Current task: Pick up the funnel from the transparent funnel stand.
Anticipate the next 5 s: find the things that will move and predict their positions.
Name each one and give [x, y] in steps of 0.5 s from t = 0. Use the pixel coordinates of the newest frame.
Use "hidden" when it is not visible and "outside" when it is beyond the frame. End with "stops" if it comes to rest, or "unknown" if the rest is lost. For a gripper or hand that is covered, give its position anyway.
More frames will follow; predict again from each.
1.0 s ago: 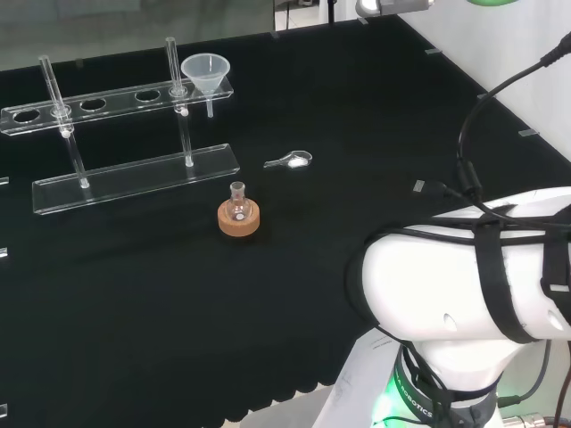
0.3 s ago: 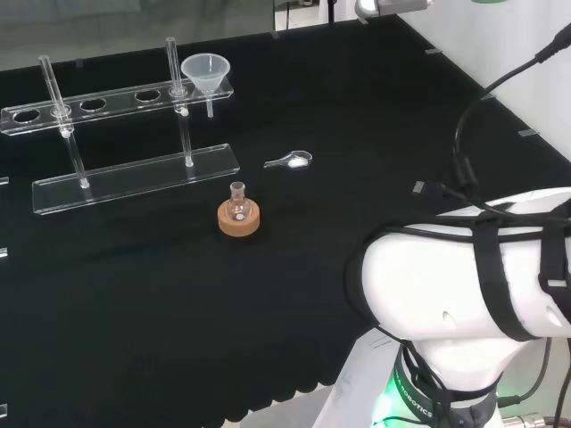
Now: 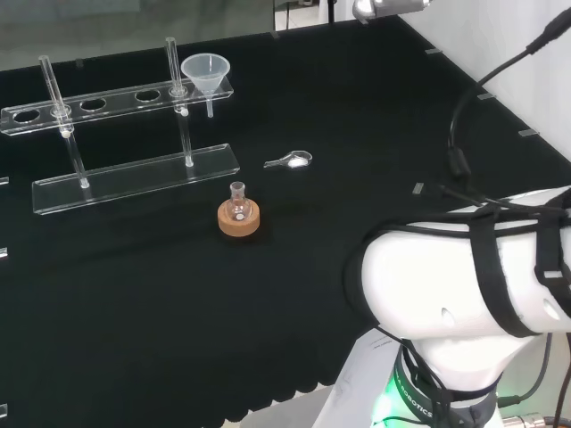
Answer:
robot's hand: outside outside outside outside outside [181, 15] [174, 39] [178, 54] [180, 61] [189, 65] [191, 63]

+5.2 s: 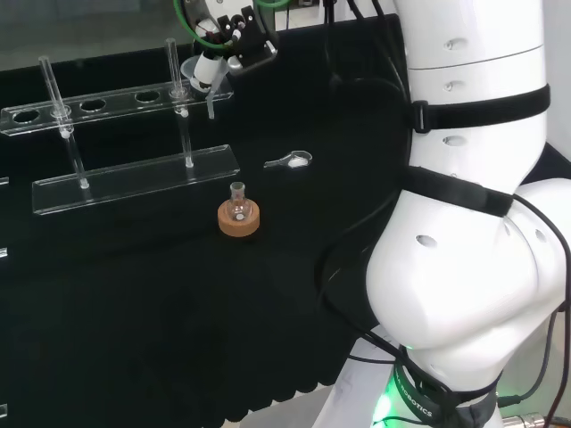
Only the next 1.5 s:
translucent plastic funnel: [206, 76] [206, 64] [205, 52] [210, 35]
robot's hand: [199, 71] [200, 71] [201, 47] [209, 29]

